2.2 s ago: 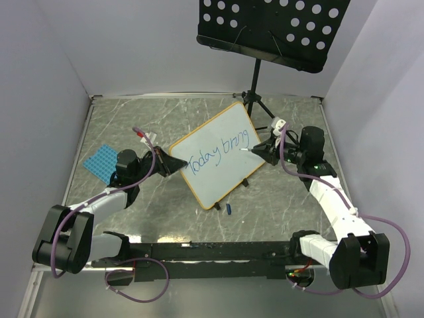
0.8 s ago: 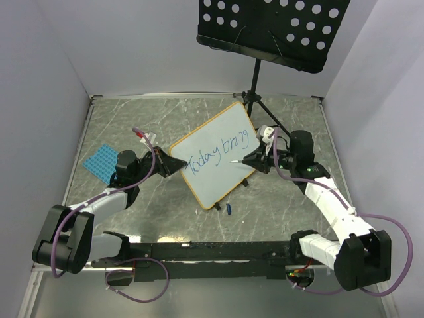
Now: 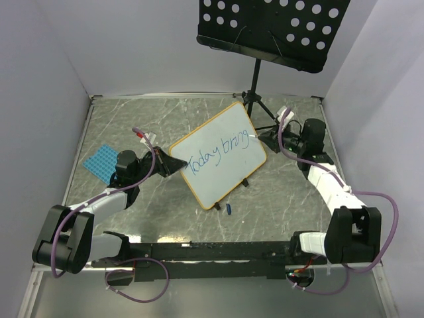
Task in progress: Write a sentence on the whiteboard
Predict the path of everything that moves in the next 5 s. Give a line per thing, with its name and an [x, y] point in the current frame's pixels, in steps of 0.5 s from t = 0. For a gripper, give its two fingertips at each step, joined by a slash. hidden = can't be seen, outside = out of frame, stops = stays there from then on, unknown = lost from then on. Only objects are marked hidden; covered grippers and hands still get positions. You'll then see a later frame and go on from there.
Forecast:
white marker pen: [260, 137] [264, 131] [263, 131] [261, 130] [259, 129] [259, 130] [260, 131] [262, 135] [263, 139] [252, 147] [238, 157]
robot's right gripper: [259, 136]/[260, 134] [263, 130]/[264, 129] [262, 129]/[263, 128] [261, 128]/[262, 127] [257, 128]/[258, 127] [257, 129]/[258, 128] [258, 130]/[260, 129] [262, 132]/[264, 131] [262, 138]/[263, 137] [260, 133]/[262, 132] [240, 154]/[241, 152]

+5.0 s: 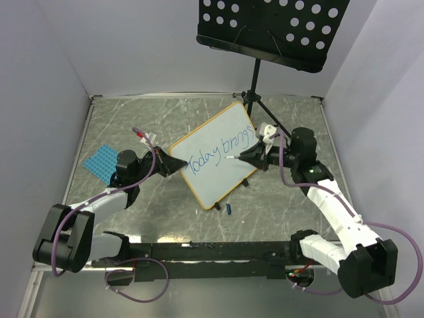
white marker pen: [238, 157] [233, 163] [227, 169] [227, 176] [226, 182] [226, 187] [226, 187] [227, 187] [226, 187] [223, 187] [222, 182]
robot's right gripper: [239, 156]/[240, 154] [233, 169]/[233, 167] [227, 170]/[228, 168] [227, 182]/[227, 180] [225, 186]/[225, 184] [226, 186]/[226, 184] [226, 186]/[226, 184] [226, 188]/[226, 185] [225, 188]/[226, 185] [222, 189]/[222, 187] [220, 182]/[221, 179]

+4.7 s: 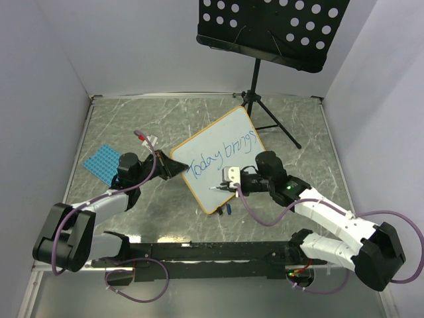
robot's right gripper: [220, 187]/[220, 185] [221, 181]/[221, 179] [220, 181]/[220, 179] [220, 179]/[220, 177] [218, 180]/[218, 178] [217, 184]/[217, 182] [220, 184]/[220, 182] [220, 178]/[221, 176] [221, 179]/[222, 177] [225, 188]/[225, 186] [221, 189]/[221, 186]

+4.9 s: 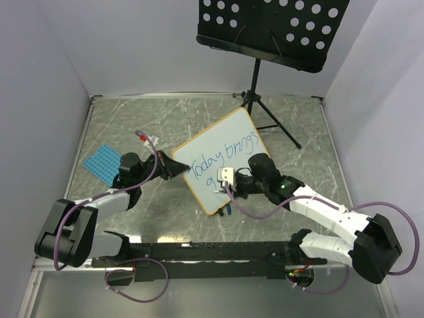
white marker pen: [225, 190] [230, 176] [230, 174] [228, 177] [225, 179] [225, 176] [228, 175] [228, 179] [226, 178] [232, 173] [232, 174]
robot's right gripper: [222, 191]/[222, 188] [227, 175]/[228, 173] [228, 173]/[228, 171] [226, 176]/[226, 174] [223, 178]/[223, 176] [223, 175]/[223, 173] [226, 174]/[227, 172] [226, 179]/[226, 177] [223, 178]/[223, 176] [231, 170]/[232, 168] [230, 174]/[230, 172]

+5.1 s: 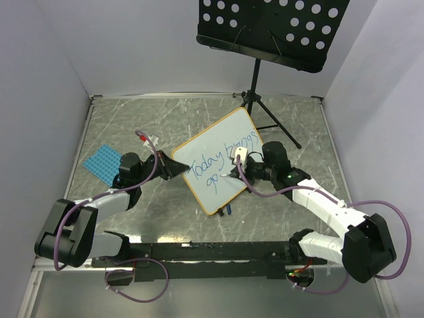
white marker pen: [232, 175] [233, 172] [235, 171] [236, 176] [234, 172] [237, 165] [238, 161] [239, 165] [240, 169] [239, 169] [237, 171]
robot's right gripper: [230, 174]/[230, 172] [230, 171]/[230, 169] [233, 169]/[234, 168] [233, 176]/[234, 174] [229, 174]/[229, 172] [235, 162]/[236, 160] [236, 160]/[237, 158] [236, 164]/[237, 162] [239, 169]/[240, 167] [237, 168]/[237, 166] [235, 169]/[235, 167]

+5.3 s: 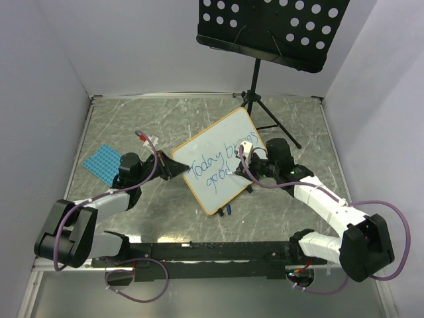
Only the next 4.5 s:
white marker pen: [237, 172] [240, 174] [240, 170] [242, 170] [247, 168] [248, 168] [248, 169] [251, 163] [253, 159] [258, 158]
robot's right gripper: [235, 172]/[236, 170] [238, 172]/[239, 170] [238, 168]/[239, 166] [240, 169]/[241, 168] [245, 168]/[246, 166] [246, 167]/[247, 166] [246, 168]/[247, 166] [250, 161]/[251, 159] [253, 158]/[254, 157] [259, 156]/[260, 154]

